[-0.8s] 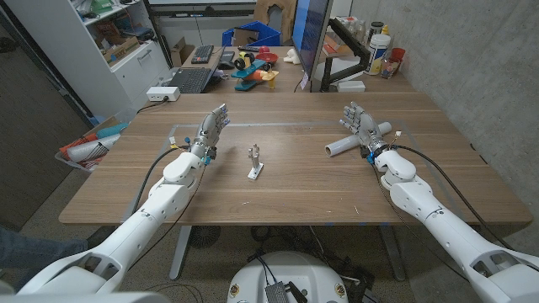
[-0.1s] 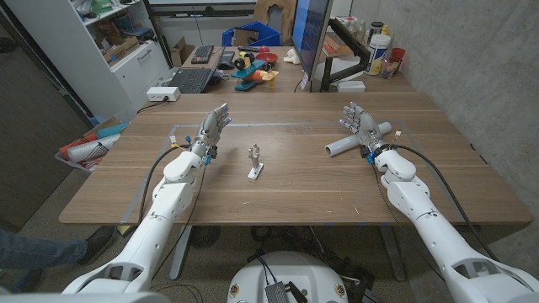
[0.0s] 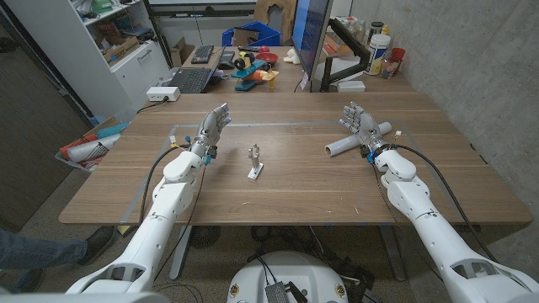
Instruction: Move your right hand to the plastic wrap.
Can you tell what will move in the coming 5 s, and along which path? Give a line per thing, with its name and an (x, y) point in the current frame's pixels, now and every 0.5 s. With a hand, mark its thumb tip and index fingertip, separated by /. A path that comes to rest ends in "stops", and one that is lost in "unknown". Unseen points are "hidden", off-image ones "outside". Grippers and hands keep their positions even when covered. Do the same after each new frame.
right robot hand: (361, 114)/(352, 103) (360, 113)/(351, 102) (360, 111)/(351, 100) (363, 109)/(353, 98) (364, 108)/(353, 97) (364, 107)/(353, 96) (363, 106)/(352, 96) (362, 104)/(350, 95) (358, 103)/(348, 97) (355, 103)/(348, 98) (352, 102)/(347, 98)

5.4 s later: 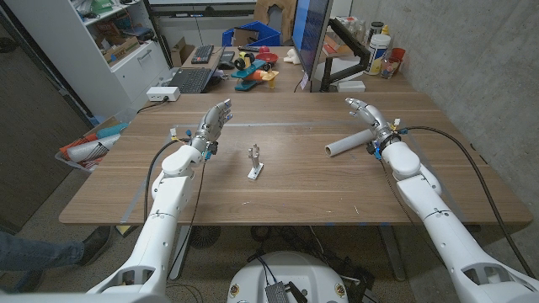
right robot hand: (350, 102)/(347, 98) (345, 103)/(345, 99) (339, 104)/(344, 99) (337, 105)/(341, 100) (335, 107)/(340, 102) (334, 110)/(340, 104) (335, 113)/(341, 106) (336, 116)/(342, 109) (337, 119)/(344, 111) stops

